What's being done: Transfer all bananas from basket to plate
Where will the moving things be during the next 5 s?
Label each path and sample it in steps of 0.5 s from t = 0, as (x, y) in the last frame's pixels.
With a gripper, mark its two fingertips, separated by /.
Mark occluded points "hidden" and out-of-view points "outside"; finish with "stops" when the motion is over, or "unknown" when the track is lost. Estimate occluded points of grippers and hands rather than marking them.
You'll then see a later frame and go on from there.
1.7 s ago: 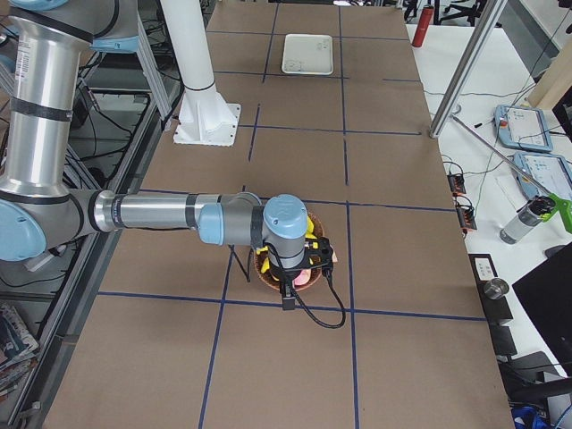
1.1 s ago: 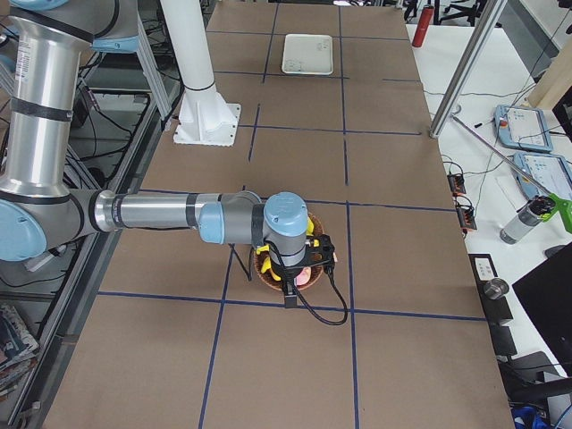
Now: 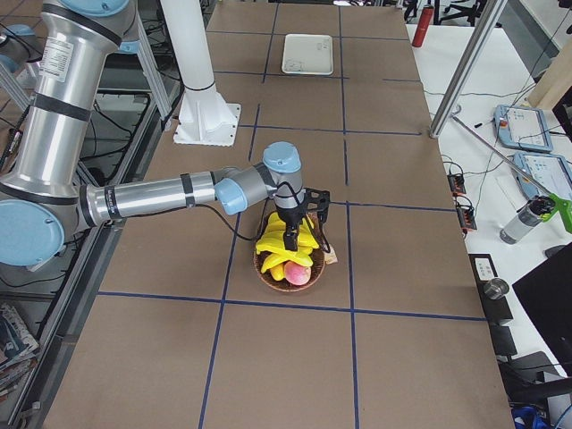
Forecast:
yellow banana: (284, 253) (284, 253) (284, 253) (284, 252) (285, 248) (293, 222) (301, 196) (311, 166) (321, 137) (328, 121) (327, 107)
robot's left gripper: outside outside outside outside outside outside outside outside outside/(334, 4) (334, 35)/(334, 40) (333, 54)/(335, 57)
robot's right gripper: (298, 225)/(293, 250) (292, 231)/(287, 252) (285, 240)/(281, 259) (282, 245)/(278, 260) (282, 245)/(280, 254) (280, 229)/(279, 238) (290, 199)/(291, 208) (312, 161)/(313, 170) (319, 127)/(320, 136) (324, 111)/(323, 120) (324, 97)/(323, 106)

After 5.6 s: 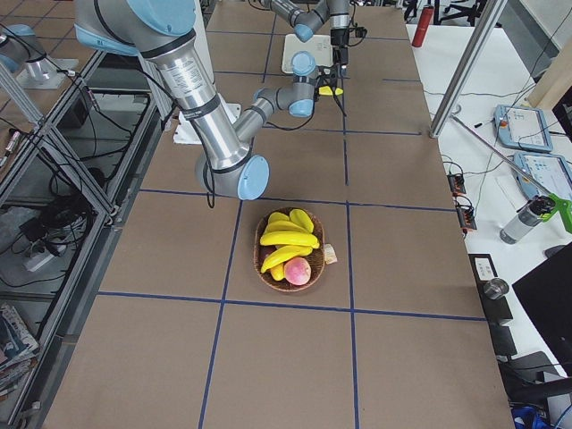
yellow banana: (324, 91) (324, 88) (323, 87) (323, 87) (323, 87) (323, 87) (323, 87) (325, 81) (329, 71) (333, 61) (329, 55)
robot's left gripper: (336, 72)/(341, 74) (330, 83)/(336, 85) (327, 87)/(331, 89) (327, 88)/(331, 90) (326, 90)/(329, 92) (326, 91)/(328, 93) (326, 92)/(328, 93) (326, 92)/(328, 92) (332, 85)/(334, 86) (341, 64)/(344, 65) (331, 48)/(333, 50)
robot's right gripper: (318, 85)/(318, 94) (316, 81)/(316, 90) (316, 81)/(316, 90) (315, 81)/(315, 90) (315, 80)/(315, 89) (315, 81)/(315, 89) (316, 81)/(316, 90) (317, 73)/(315, 94) (324, 81)/(321, 101) (335, 98)/(330, 117) (334, 118)/(332, 136)

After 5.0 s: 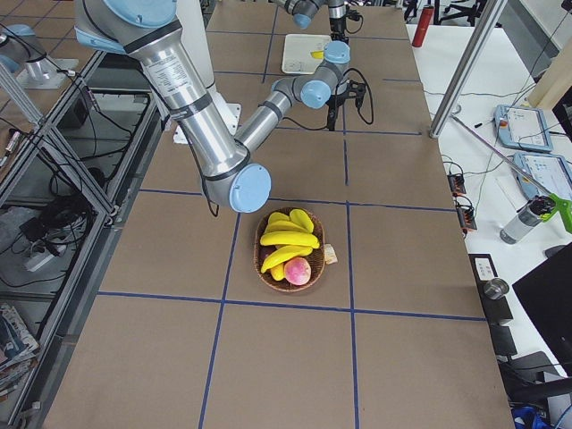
yellow banana: (329, 55) (320, 48) (311, 42) stops
robot's left gripper: (330, 47)/(333, 49) (317, 40)/(319, 43) (315, 36)/(317, 39) (318, 29)/(321, 36) (322, 23)/(326, 29) stops
robot's right gripper: (333, 119)/(332, 137) (331, 141)/(333, 159) (331, 149)/(335, 168) (331, 152)/(335, 170) (314, 171)/(320, 190) (300, 204)/(304, 224) (294, 213)/(295, 235) (284, 222)/(284, 242) (281, 227)/(282, 245) (279, 231)/(280, 247) (279, 235)/(280, 245)

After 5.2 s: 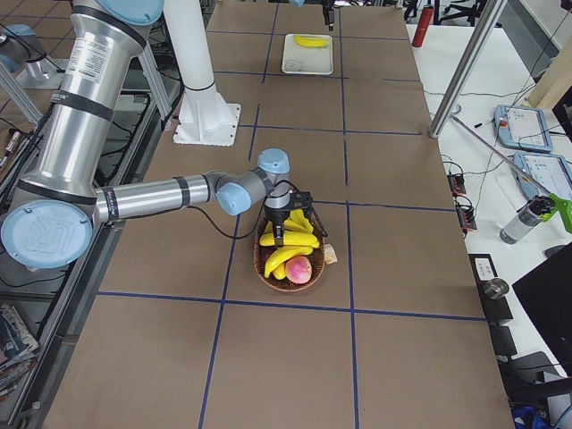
straight yellow banana: (290, 240) (298, 217) (307, 195) (318, 165) (332, 124) (336, 112) (331, 102) (327, 95) (326, 92) stops
robot's left gripper: (325, 23)/(329, 29) (325, 23)/(329, 29) (325, 23)/(329, 29) (330, 25)/(334, 30) (335, 44)/(340, 47) (335, 59)/(341, 61) (336, 67)/(344, 67) (330, 80)/(339, 81) (326, 89)/(334, 90) stops
robot's right gripper: (280, 233)/(280, 243) (279, 221)/(279, 231) (288, 199)/(289, 209) (312, 163)/(314, 173) (324, 119)/(324, 128) (329, 108)/(329, 118) (323, 96)/(323, 106) (316, 89)/(315, 98) stops

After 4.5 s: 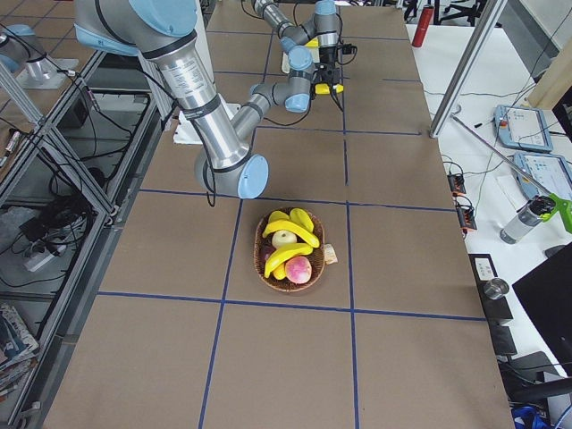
straight yellow banana: (324, 89) (324, 89) (324, 89) (325, 89) (327, 85) (322, 71) (317, 57) (314, 49) stops
robot's left gripper: (327, 92)/(333, 94) (327, 93)/(333, 94) (328, 94)/(332, 94) (329, 93)/(332, 94) (332, 89)/(335, 90) (337, 73)/(342, 74) (327, 56)/(332, 59) (317, 47)/(320, 51) (316, 43)/(320, 47) (317, 41)/(321, 46) (321, 30)/(328, 37)
robot's right gripper: (314, 84)/(314, 93) (314, 85)/(314, 94) (314, 85)/(313, 94) (314, 80)/(314, 97) (320, 82)/(318, 103) (328, 100)/(325, 119) (329, 118)/(328, 134) (330, 128)/(331, 144) stops

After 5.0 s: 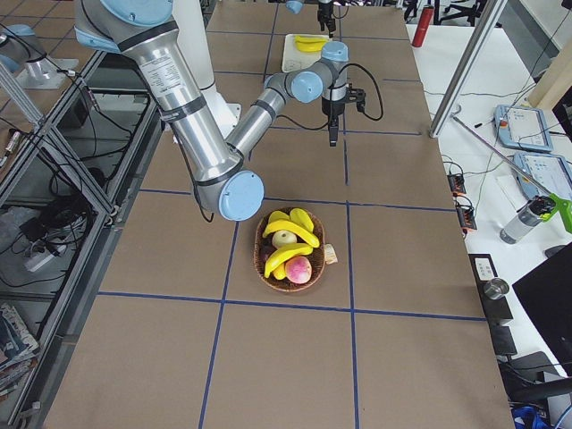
curved yellow banana: (290, 230) (290, 230) (290, 230) (290, 230) (290, 230) (291, 226) (291, 212) (291, 198) (303, 170) (314, 144) (319, 128)
robot's left gripper: (321, 29)/(328, 36) (323, 27)/(329, 32) (326, 26)/(331, 31) (326, 26)/(331, 31) (326, 26)/(331, 31) (326, 27)/(331, 32) (326, 27)/(330, 32) (326, 27)/(331, 32) (328, 32)/(333, 36) (330, 44)/(337, 48) (330, 58)/(338, 60)
robot's right gripper: (332, 129)/(332, 145) (328, 146)/(332, 163) (308, 188)/(312, 205) (297, 209)/(301, 225) (289, 219)/(294, 232) (288, 224)/(291, 232) (288, 224)/(290, 230) (287, 200)/(289, 205) (303, 162)/(304, 168) (321, 134)/(321, 141) (324, 117)/(324, 126)

